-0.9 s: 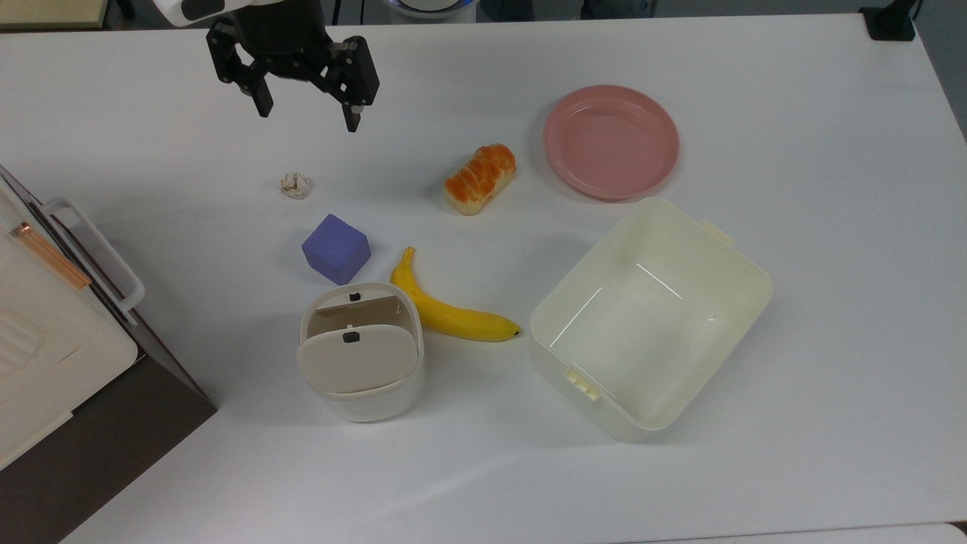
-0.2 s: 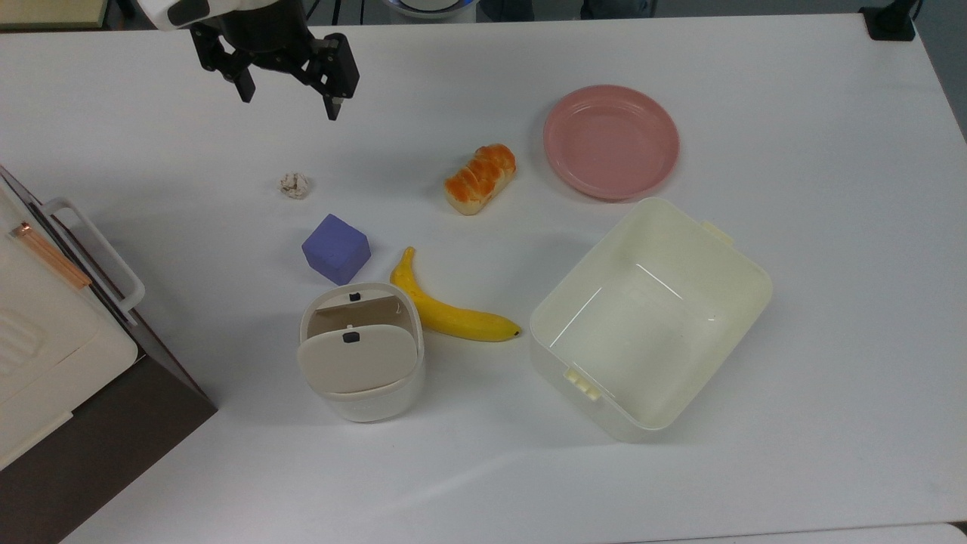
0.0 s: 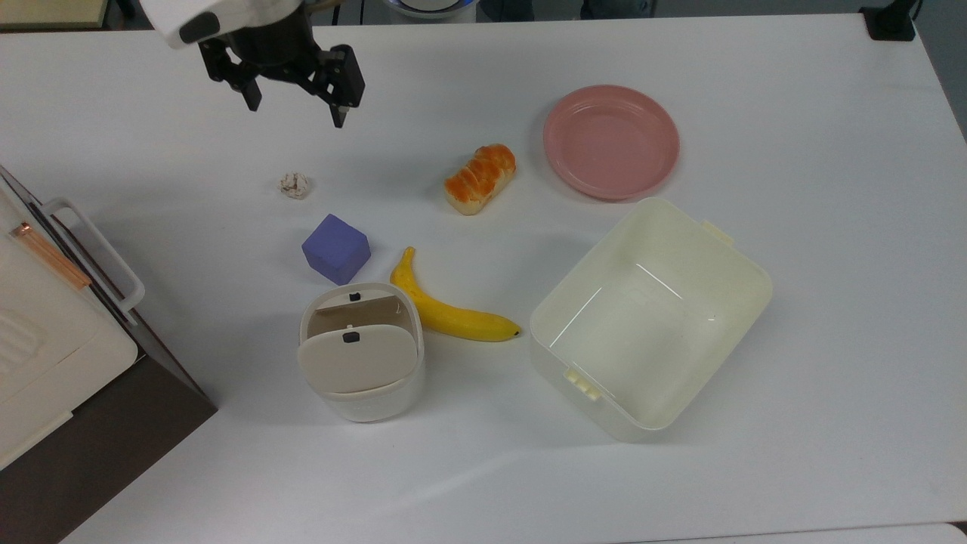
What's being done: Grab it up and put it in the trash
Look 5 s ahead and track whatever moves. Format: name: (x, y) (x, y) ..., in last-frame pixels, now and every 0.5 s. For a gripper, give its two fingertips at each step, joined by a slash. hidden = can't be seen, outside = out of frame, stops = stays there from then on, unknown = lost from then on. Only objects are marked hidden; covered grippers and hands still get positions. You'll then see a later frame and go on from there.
crumpled white paper ball: (295, 186) (295, 186) (295, 186) (295, 186) (292, 186) (272, 205) (288, 231) (373, 308) hidden hidden hidden
gripper: (259, 105)/(337, 120) (248, 135)/(323, 149) (245, 160)/(314, 172) (269, 179)/(333, 184) (285, 180)/(309, 182) (275, 196)/(290, 197) (284, 230)/(302, 232) (362, 299)/(396, 306) (319, 253)/(400, 273) (277, 58)/(363, 74) (293, 88)/(374, 100)

